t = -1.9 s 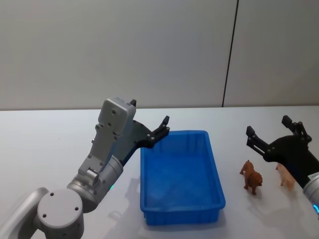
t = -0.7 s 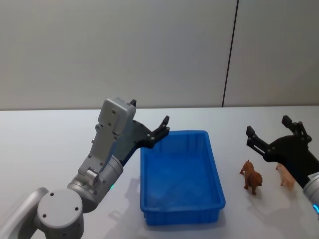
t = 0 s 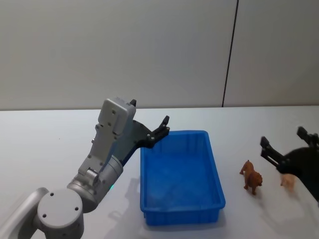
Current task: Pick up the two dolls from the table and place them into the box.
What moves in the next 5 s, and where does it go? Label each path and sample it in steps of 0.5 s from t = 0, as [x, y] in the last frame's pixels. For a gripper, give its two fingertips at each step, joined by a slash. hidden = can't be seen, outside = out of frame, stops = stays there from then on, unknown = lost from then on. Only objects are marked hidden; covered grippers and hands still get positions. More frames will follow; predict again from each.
brown toy lion: [251, 177] [251, 177] [251, 177] [251, 177] [251, 177] [251, 177] [251, 177] [251, 177] [250, 160] [250, 138] [235, 126]
robot's right gripper: [262, 141]/[297, 131] [273, 158]/[307, 149] [266, 168]/[297, 158] [253, 176]/[282, 166] [246, 180]/[274, 170] [240, 180]/[267, 170] [239, 180]/[263, 171] [245, 178]/[257, 174] [246, 173]/[257, 169] [248, 148]/[260, 144] [233, 122]/[245, 116]

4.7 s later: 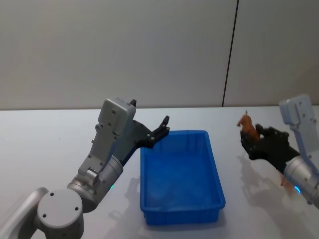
brown toy lion: [250, 130] [225, 123] [202, 128] [190, 175] [183, 189] stops
robot's right gripper: [245, 136]/[257, 131] [222, 117]/[233, 112] [201, 124]/[212, 118] [188, 143]/[204, 136] [182, 152]/[206, 142] [195, 139]/[220, 130] [228, 129]/[256, 124] [266, 134]/[296, 134] [281, 150]/[313, 153] [285, 161]/[316, 165] [279, 161]/[309, 166]

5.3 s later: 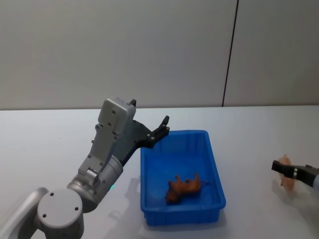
pink toy pig: [286, 173] [286, 173] [285, 172] [279, 158] [271, 141] [257, 122] [231, 119] [211, 135] [187, 161] [175, 171] [174, 170]
robot's right gripper: [276, 164]/[306, 168] [270, 167]/[299, 170] [269, 166]/[291, 168] [273, 164]/[284, 165] [267, 143]/[277, 143] [249, 117]/[258, 117] [222, 113]/[231, 112] [203, 132]/[211, 131] [194, 146]/[206, 144] [188, 150]/[209, 147] [198, 139]/[222, 136]

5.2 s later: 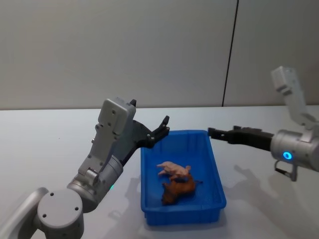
robot's left gripper: [134, 101]/[166, 117] [134, 101]/[166, 117] [133, 100]/[165, 117] [117, 95]/[149, 111] [93, 112]/[126, 126] [91, 144]/[123, 157] [91, 164]/[121, 176] [82, 175]/[111, 186] [78, 174]/[107, 184] stops
robot's right gripper: [210, 132]/[234, 130] [247, 126]/[274, 123] [268, 121]/[298, 117] [274, 119]/[305, 115] [276, 118]/[307, 114] stops

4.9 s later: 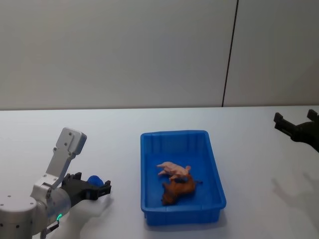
round blue toy: [94, 187] [93, 186] [94, 180] [98, 163] [101, 146] [122, 137] [148, 129] [165, 139] [187, 184] [195, 195] [199, 195]
robot's left gripper: [79, 173]/[107, 182] [79, 174]/[106, 182] [84, 175]/[100, 180] [86, 170]/[99, 174] [94, 141]/[104, 144] [117, 116]/[125, 119] [146, 116]/[151, 118] [167, 130]/[171, 133] [170, 133]/[183, 142] [165, 129]/[185, 143] [147, 113]/[170, 126]

